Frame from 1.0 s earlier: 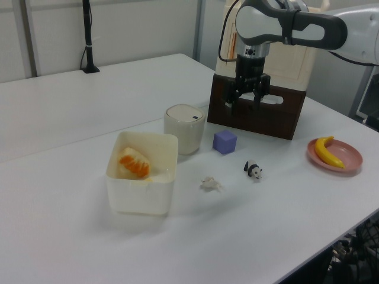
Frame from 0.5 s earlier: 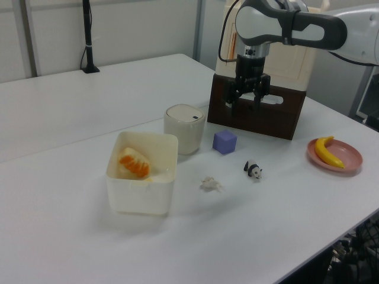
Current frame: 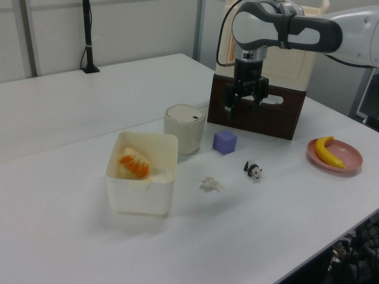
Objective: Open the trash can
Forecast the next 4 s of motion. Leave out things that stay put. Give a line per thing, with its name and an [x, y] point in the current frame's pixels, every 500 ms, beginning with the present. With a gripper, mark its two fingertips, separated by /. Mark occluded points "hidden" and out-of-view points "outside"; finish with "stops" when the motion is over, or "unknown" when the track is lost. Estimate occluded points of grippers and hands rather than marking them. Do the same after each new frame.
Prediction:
gripper: [255, 113]/[231, 118] [248, 125]/[226, 132] [226, 155]/[207, 164] [217, 133]/[206, 138] [201, 108]/[196, 110] [193, 111]/[188, 112] [191, 112]/[187, 114] [212, 95]/[201, 97] [254, 95]/[229, 99]

